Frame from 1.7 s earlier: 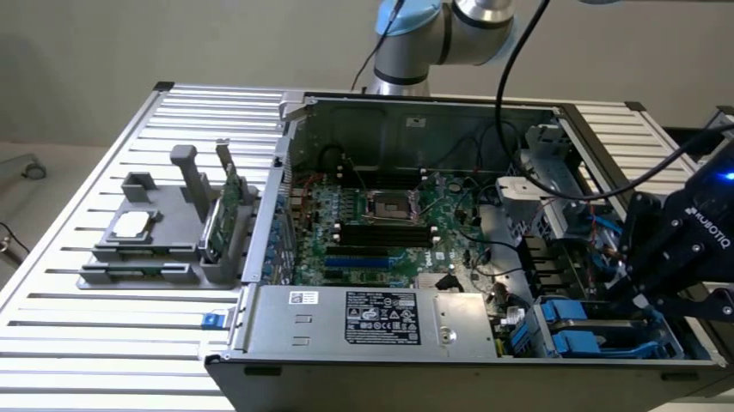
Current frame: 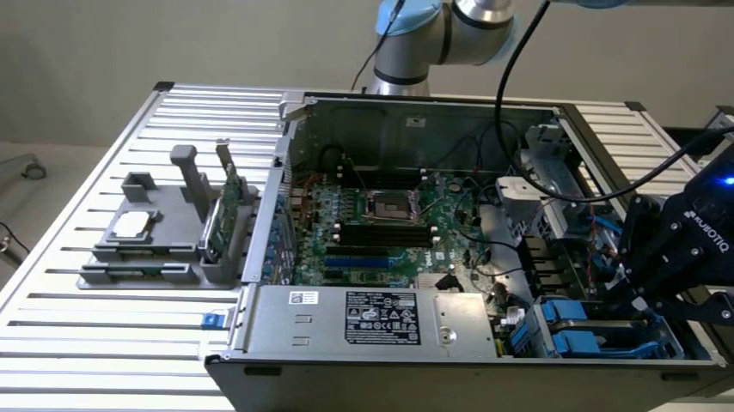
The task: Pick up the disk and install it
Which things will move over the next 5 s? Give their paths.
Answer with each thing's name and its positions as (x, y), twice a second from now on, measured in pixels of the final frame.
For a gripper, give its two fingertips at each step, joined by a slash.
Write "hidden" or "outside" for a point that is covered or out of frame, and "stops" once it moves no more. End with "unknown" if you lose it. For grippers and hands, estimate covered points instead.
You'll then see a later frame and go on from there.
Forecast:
gripper: (617, 312)/(614, 305) (617, 312)/(614, 305) (623, 321)/(609, 296) (628, 326)/(607, 289) (630, 324)/(609, 287) (633, 322)/(611, 285) (635, 320)/(613, 283) (636, 319)/(615, 282) (640, 316)/(618, 279) (646, 311)/(623, 273) (647, 307)/(624, 269)

